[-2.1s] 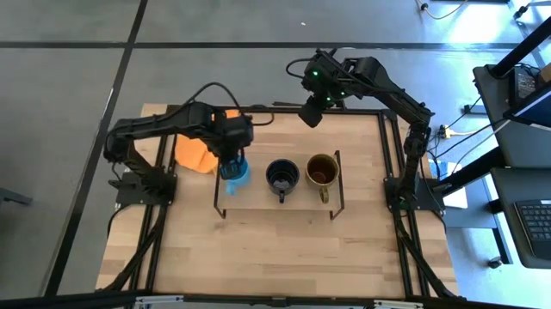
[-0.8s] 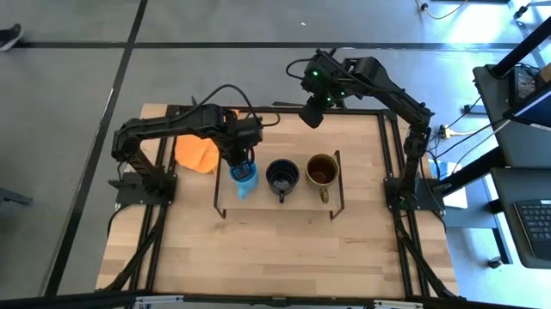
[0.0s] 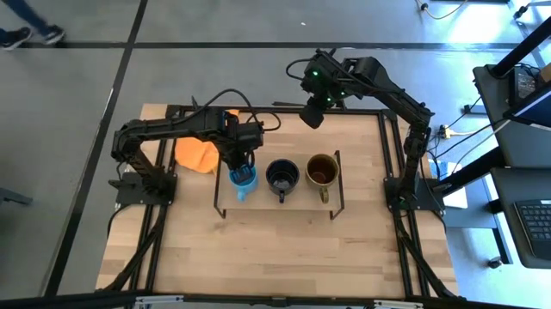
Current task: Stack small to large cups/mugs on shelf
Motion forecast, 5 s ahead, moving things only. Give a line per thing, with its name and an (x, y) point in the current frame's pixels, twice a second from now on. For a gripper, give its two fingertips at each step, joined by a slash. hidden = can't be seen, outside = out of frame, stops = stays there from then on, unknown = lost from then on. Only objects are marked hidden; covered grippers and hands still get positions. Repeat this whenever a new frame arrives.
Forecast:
robot's left gripper: (240, 164)/(240, 165) (237, 162)/(238, 166) (230, 128)/(232, 132) (204, 121)/(205, 125) (223, 140)/(223, 144) (185, 131)/(184, 135) (158, 116)/(158, 120) (160, 115)/(160, 118) (178, 120)/(179, 123) (189, 132)/(190, 135) (194, 146)/(193, 149)
robot's right gripper: (308, 107)/(311, 103) (308, 107)/(311, 103) (303, 95)/(306, 91) (330, 103)/(332, 99) (312, 144)/(313, 139) (350, 130)/(350, 125) (369, 128)/(369, 123) (384, 124)/(384, 120) (395, 122)/(395, 118) (402, 128)/(402, 125) (394, 139)/(393, 135)

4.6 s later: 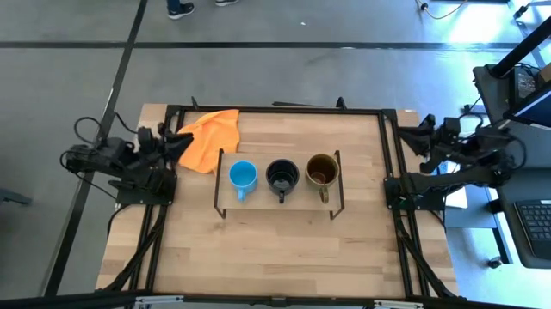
robot's left gripper: (193, 134)/(193, 138) (194, 148)/(193, 152) (197, 150)/(196, 154) (197, 155)/(196, 159) (200, 157)/(199, 161) (202, 157)/(201, 161) stops
robot's right gripper: (397, 132)/(397, 128) (393, 140)/(392, 136) (389, 142)/(388, 138) (389, 143)/(388, 138) (382, 147)/(382, 143) (372, 154)/(371, 150) (365, 157)/(365, 153) (361, 160)/(360, 156) (356, 163)/(355, 159) stops

